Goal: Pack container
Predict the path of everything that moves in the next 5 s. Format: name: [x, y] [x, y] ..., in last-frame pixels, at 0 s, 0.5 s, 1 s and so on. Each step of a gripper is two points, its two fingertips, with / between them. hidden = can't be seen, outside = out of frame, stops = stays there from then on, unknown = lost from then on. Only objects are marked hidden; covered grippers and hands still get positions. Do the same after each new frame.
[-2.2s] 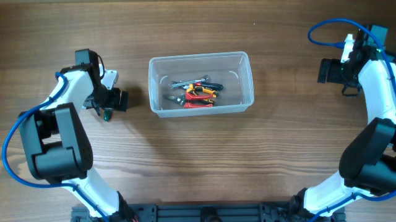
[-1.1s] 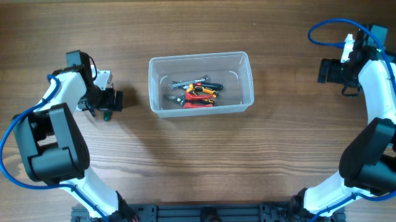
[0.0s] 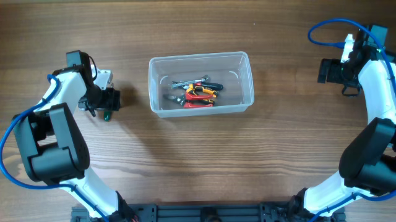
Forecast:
green-handled screwdriver: [110, 102] [110, 102] [109, 101] [106, 93] [105, 64] [151, 53] hidden hidden [174, 88] [170, 92] [170, 92]
robot's left gripper: [100, 105]/[120, 106] [105, 105]/[115, 106] [108, 105]/[112, 106] [109, 102]/[110, 102] [103, 67]/[104, 67] [157, 50]/[158, 51] [187, 73]/[188, 74] [186, 84]/[188, 86] [180, 82]/[192, 95] [178, 47]/[199, 68] [119, 37]/[160, 53]

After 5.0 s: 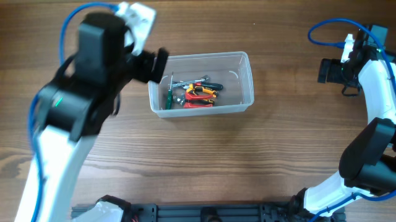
robot's left gripper: [119, 37]/[160, 53] [102, 114]/[144, 119] [97, 166]/[134, 171] [94, 174]/[129, 180] [93, 170]/[129, 179] [95, 139]/[132, 143] [96, 131]/[133, 138] [105, 113]/[139, 118] [107, 113]/[139, 115] [108, 114]/[140, 115] [111, 117]/[141, 117]

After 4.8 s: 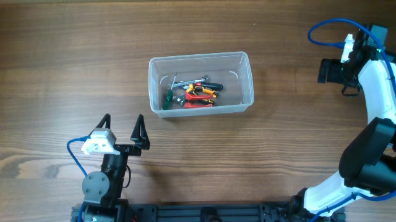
robot's right gripper: [323, 76]/[355, 80] [323, 76]/[355, 80] [323, 76]/[355, 80] [323, 76]/[355, 80] [323, 76]/[355, 80] [323, 76]/[355, 80] [323, 76]/[355, 80] [329, 67]/[363, 72] [361, 27]/outside [325, 66]/[377, 64] [305, 99]/[353, 94]

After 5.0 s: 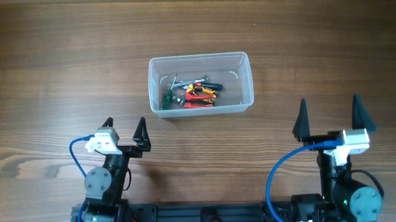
robot's right gripper: [305, 99]/[353, 94] [294, 107]/[337, 102] [286, 109]/[326, 105] [281, 112]/[318, 107] [279, 115]/[315, 110] stops

